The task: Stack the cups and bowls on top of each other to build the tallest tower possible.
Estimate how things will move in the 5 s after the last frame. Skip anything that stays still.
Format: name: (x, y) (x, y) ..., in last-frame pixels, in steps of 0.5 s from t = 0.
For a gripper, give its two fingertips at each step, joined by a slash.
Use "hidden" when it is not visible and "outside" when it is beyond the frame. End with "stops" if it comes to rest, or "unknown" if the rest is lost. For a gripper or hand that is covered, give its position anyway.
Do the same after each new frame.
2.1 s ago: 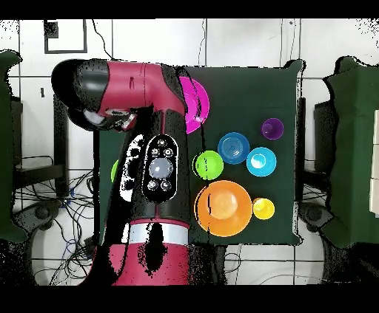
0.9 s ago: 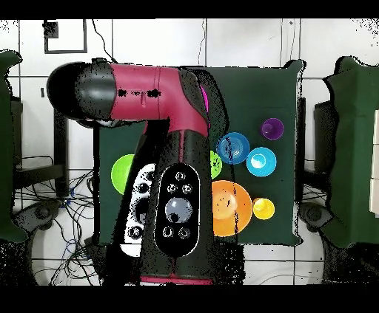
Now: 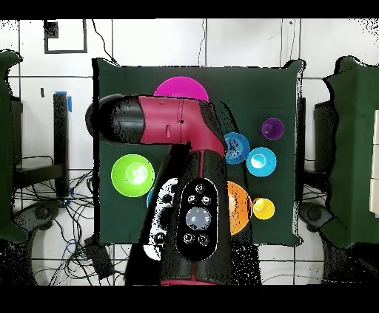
gripper: (154, 107)/(165, 116) (154, 109)/(165, 118) (155, 118)/(166, 126) (153, 136)/(163, 144) (153, 143)/(162, 150) (158, 140)/(168, 148) (169, 139)/(178, 148) (165, 146)/(174, 154) (153, 150)/(163, 158) (146, 156)/(156, 163) (151, 163)/(161, 170)

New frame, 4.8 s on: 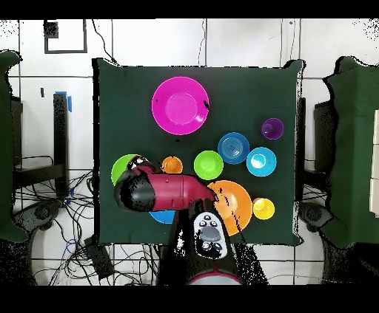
gripper: (146, 159)/(156, 166) (154, 164)/(164, 172) (149, 172)/(159, 179) (152, 175)/(161, 181) (163, 169)/(172, 175) (169, 164)/(178, 171) (167, 162)/(176, 170) (166, 162)/(175, 169) (165, 153)/(175, 161) (164, 148)/(174, 155) (164, 149)/(173, 157)

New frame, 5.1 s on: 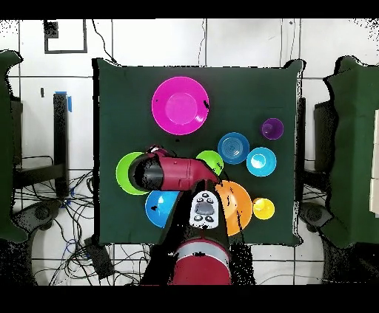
gripper: (164, 151)/(173, 158) (165, 155)/(173, 162) (165, 155)/(174, 162) (165, 156)/(173, 163) (165, 156)/(173, 162) (164, 156)/(173, 162) (163, 156)/(171, 162) (167, 156)/(167, 156) (166, 154)/(166, 154) (166, 152)/(166, 152) (165, 145)/(165, 145)

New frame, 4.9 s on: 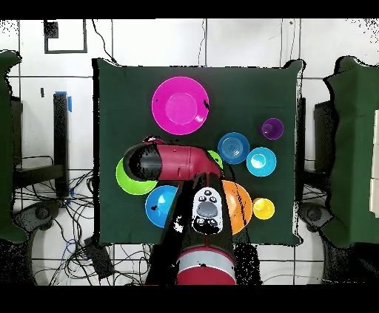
small orange cup: hidden hidden hidden hidden hidden hidden hidden (175, 99) (176, 107) stops
gripper: (166, 147)/(166, 147) (165, 140)/(165, 140) (165, 131)/(165, 131) (165, 117)/(165, 117) (167, 98)/(167, 98) (167, 81)/(167, 81) (166, 77)/(166, 77) (167, 87)/(167, 87) (169, 99)/(169, 99) (167, 103)/(167, 103) (167, 102)/(167, 102)

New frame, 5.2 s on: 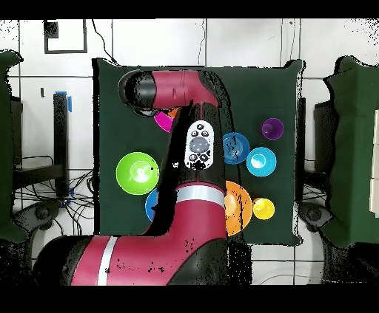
small orange cup: (176, 107) (175, 99) (177, 88) (180, 87) (183, 92) (183, 97) (180, 102) (178, 105) (178, 106) (183, 105) (184, 105)
gripper: (168, 98)/(168, 98) (168, 87)/(168, 87) (170, 76)/(170, 76) (173, 78)/(173, 78) (176, 84)/(176, 84) (175, 89)/(175, 89) (172, 95)/(172, 95) (167, 98)/(167, 98) (169, 98)/(169, 98) (177, 97)/(177, 97) (175, 97)/(175, 97)

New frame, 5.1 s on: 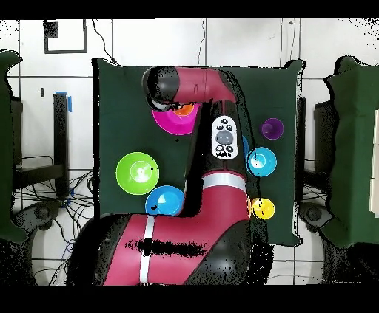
small orange cup: (183, 105) (179, 104) (178, 104) (177, 104) (178, 104) (182, 99) (182, 97) (183, 99) (189, 103) (194, 106) (188, 103)
gripper: (174, 97)/(174, 97) (171, 96)/(171, 96) (169, 96)/(169, 96) (169, 96)/(169, 96) (171, 95)/(171, 95) (174, 88)/(174, 88) (174, 87)/(174, 87) (175, 90)/(175, 90) (185, 96)/(185, 96) (186, 95)/(186, 95) (180, 93)/(180, 93)

